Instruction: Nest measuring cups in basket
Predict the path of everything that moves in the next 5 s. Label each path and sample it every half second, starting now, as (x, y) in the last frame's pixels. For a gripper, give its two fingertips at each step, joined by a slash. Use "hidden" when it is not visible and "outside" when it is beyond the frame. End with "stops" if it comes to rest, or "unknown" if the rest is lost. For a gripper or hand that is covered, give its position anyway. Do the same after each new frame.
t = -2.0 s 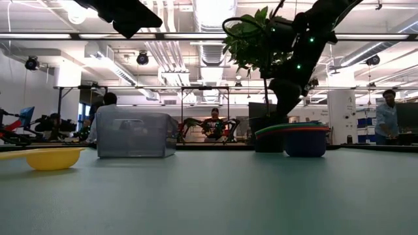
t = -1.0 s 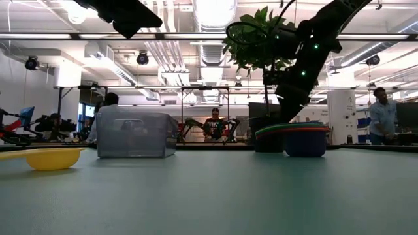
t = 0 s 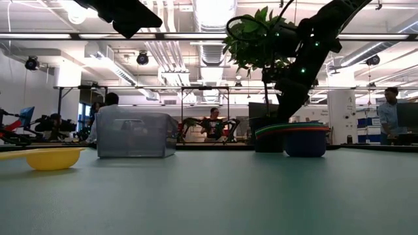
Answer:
yellow measuring cup: (48, 158) (48, 158) (48, 158) (48, 158) (48, 158) (48, 158) (48, 158) (52, 158) (48, 149) (103, 76) (167, 79)
robot's left gripper: (159, 23)/(159, 23) (158, 23)/(158, 23) (89, 41)/(89, 41) (36, 117)/(36, 117) (18, 139)/(20, 134) (33, 140)/(37, 133) (52, 161)/(54, 159) (55, 163)/(55, 163) (53, 150)/(53, 150) (120, 73)/(120, 73) (200, 42)/(200, 42)
robot's right gripper: (275, 127)/(275, 127) (263, 90)/(263, 90) (249, 54)/(249, 54) (245, 48)/(245, 48) (245, 48)/(245, 48) (245, 48)/(245, 48) (245, 48)/(245, 48) (245, 48)/(245, 48) (246, 49)/(246, 49) (255, 35)/(255, 35) (279, 7)/(279, 7)

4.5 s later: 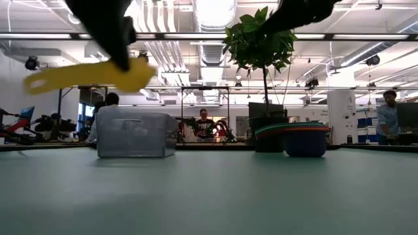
yellow measuring cup: (103, 76) (167, 79) (230, 81) (283, 89) (297, 100) (293, 113) (294, 121) (295, 125) stops
robot's left gripper: (120, 73)/(120, 73) (200, 42)/(200, 42) (250, 69)/(250, 69) (286, 84)/(286, 84) (299, 95)/(299, 95) (299, 105)/(299, 106) (299, 109)/(299, 110) (297, 107)/(296, 111) (272, 91)/(272, 92) (276, 114)/(276, 114) (267, 129)/(267, 129)
robot's right gripper: (255, 35)/(255, 35) (279, 7)/(279, 7) outside outside outside outside outside outside outside stops

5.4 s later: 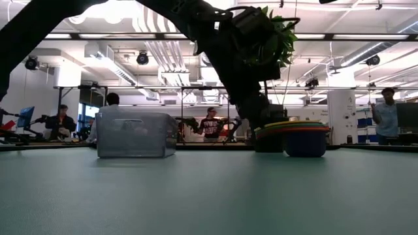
stack of blue, orange and green measuring cups: (300, 138) (300, 138) (300, 138) (300, 138) (300, 138) (300, 138) (300, 138) (300, 138) (300, 138) (300, 138) (285, 120)
robot's left gripper: (261, 125)/(261, 125) (263, 113)/(263, 113) (218, 57)/(218, 57) (162, 14)/(162, 14) (141, 9)/(141, 9) stops
robot's right gripper: outside outside (301, 3)/(301, 3) (296, 57)/(296, 57) (326, 87)/(326, 87) (315, 92)/(314, 92) (313, 105)/(305, 100) (313, 136)/(303, 121) (312, 149)/(303, 132) (307, 140)/(304, 135) (307, 134)/(305, 130)

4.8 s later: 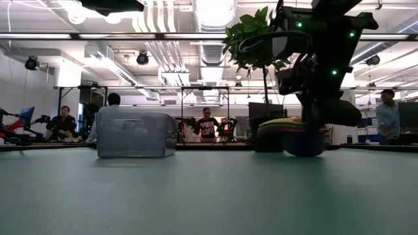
yellow measuring cup: (295, 123) hidden hidden hidden (176, 12) (176, 13) (176, 13) (176, 14) (175, 18) (170, 41) (162, 65)
stack of blue, orange and green measuring cups: (300, 137) (264, 93) (227, 49) (194, 16) (170, 23) (167, 25) (167, 26) (167, 26) (168, 30) (171, 52) (164, 77)
robot's left gripper: (142, 8)/(142, 8) (142, 8)/(142, 8) (141, 6)/(141, 6) (134, 5)/(134, 5) (134, 8)/(134, 8) (134, 9)/(134, 9) (134, 9)/(134, 9) (134, 9)/(134, 9) (134, 4)/(134, 4) outside outside
robot's right gripper: (307, 137)/(305, 134) (303, 116)/(302, 114) (234, 27)/(234, 28) (198, 6)/(199, 7) (173, 21)/(176, 21) (172, 22)/(175, 22) (173, 22)/(175, 22) (173, 22)/(175, 22) (171, 21)/(173, 21) (175, 48)/(176, 47) (179, 73)/(176, 71)

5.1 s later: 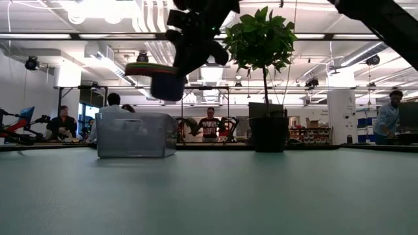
yellow measuring cup: (160, 70) (140, 86) (134, 100) (135, 104) (138, 104) (140, 113) (141, 117) (140, 120) (138, 123) (136, 125) (136, 126)
stack of blue, orange and green measuring cups: (163, 82) (144, 98) (138, 112) (139, 116) (142, 117) (144, 128) (145, 133) (145, 136) stops
robot's right gripper: (178, 76)/(175, 74) (162, 89)/(157, 86) (158, 110)/(153, 107) (157, 112)/(152, 109) (162, 115)/(157, 112) (164, 121)/(158, 118) (166, 125)/(159, 121) (165, 125)/(157, 120) (164, 122)/(156, 118) (163, 121)/(156, 117) (165, 122)/(153, 115)

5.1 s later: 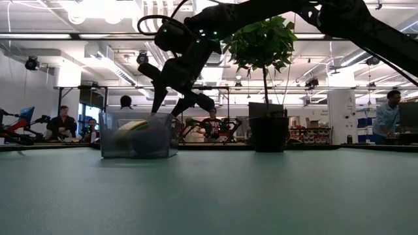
robot's left gripper: outside outside outside outside outside outside (74, 3)/(74, 3) (78, 22)/(78, 22) (80, 27)/(80, 27) stops
robot's right gripper: (166, 122)/(154, 115) (168, 108)/(158, 101) (181, 36)/(178, 35) outside (280, 3)/(280, 3) (312, 32)/(312, 32) (334, 44)/(334, 44) (336, 64)/(336, 64) (335, 69)/(335, 69) stops

